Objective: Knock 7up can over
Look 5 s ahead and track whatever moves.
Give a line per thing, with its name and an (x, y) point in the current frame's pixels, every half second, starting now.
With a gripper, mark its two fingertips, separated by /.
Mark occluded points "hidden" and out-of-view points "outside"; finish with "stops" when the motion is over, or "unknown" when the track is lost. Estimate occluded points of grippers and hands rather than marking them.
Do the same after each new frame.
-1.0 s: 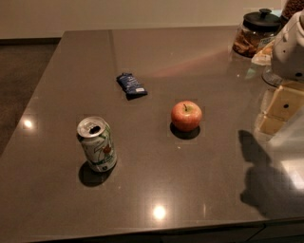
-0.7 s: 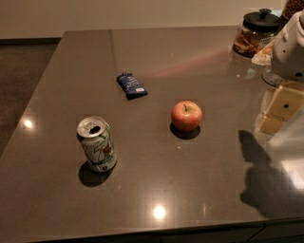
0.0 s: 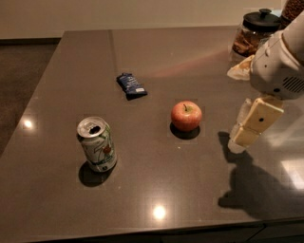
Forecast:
7up can: (97, 144) (97, 144) (97, 144) (97, 144) (97, 144) (97, 144) (96, 141) (104, 127) (116, 125) (128, 129) (133, 132)
robot gripper: (234, 149)/(228, 74) (207, 161)/(204, 86) (178, 172)/(179, 98) (138, 182)/(146, 107) (108, 184)/(121, 111) (92, 166)/(104, 122) (85, 155)/(98, 123) (94, 142)/(102, 112) (107, 142)/(112, 114) (123, 149)/(124, 119) (131, 150)/(130, 122)

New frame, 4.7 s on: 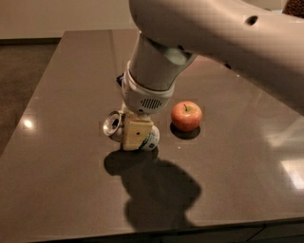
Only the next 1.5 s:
7up can: (132, 131) (134, 132) (134, 132) (131, 139)
robot gripper: (128, 150)/(128, 121) (132, 151)/(131, 123) (131, 150)/(131, 123) (134, 165)/(130, 118)

